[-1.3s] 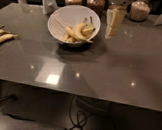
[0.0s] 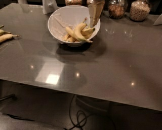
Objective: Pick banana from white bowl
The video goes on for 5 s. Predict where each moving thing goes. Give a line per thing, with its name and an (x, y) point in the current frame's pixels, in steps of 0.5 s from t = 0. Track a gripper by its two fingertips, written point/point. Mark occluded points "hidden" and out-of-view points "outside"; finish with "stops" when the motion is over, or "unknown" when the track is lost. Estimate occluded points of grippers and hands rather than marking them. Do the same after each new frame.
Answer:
robot gripper: (83, 0)/(91, 27) (80, 0)/(90, 28) (74, 0)/(89, 28) (69, 7)/(86, 28) (63, 14)/(84, 28) (67, 19)/(84, 31) (71, 25)/(85, 33) (70, 27)/(84, 35) (71, 30)/(83, 36) (72, 31)/(83, 36) (74, 28)/(84, 33)

